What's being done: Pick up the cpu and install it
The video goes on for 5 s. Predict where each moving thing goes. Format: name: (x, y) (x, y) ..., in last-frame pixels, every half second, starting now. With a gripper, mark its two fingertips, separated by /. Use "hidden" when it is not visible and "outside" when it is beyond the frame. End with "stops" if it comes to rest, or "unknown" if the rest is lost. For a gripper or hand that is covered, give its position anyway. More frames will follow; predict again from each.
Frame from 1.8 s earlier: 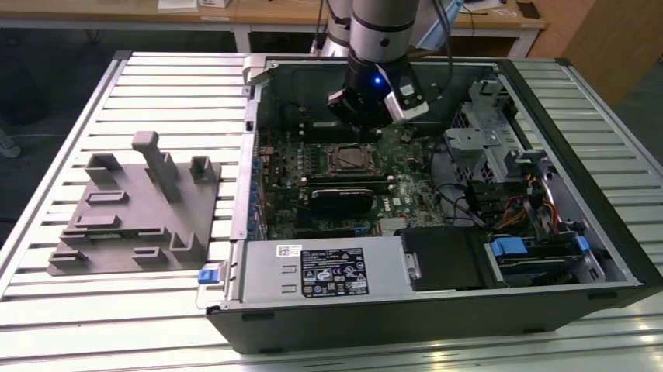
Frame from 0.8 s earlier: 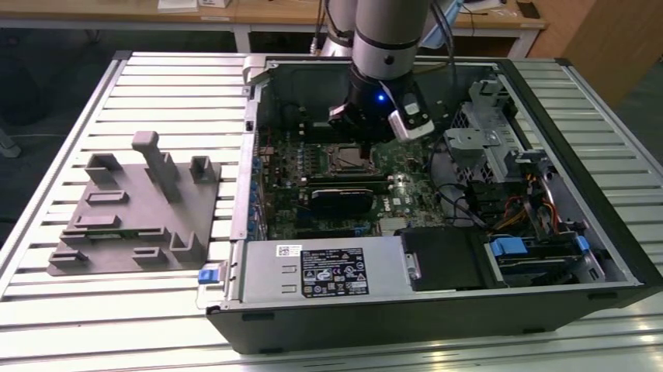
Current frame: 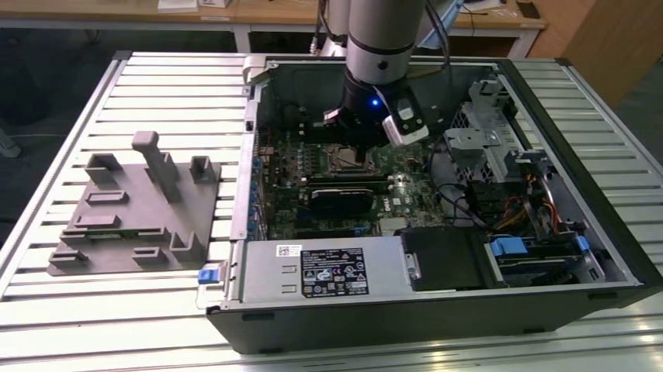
gripper: (358, 164)/(358, 164) (356, 168)/(356, 168) (350, 169)/(349, 169) (348, 172)/(348, 172) (348, 175)/(347, 175) (347, 176)/(346, 176) (346, 173)/(346, 173) (346, 175)/(345, 175) (345, 177)/(345, 177) (340, 176)/(340, 176) (337, 177)/(337, 177)

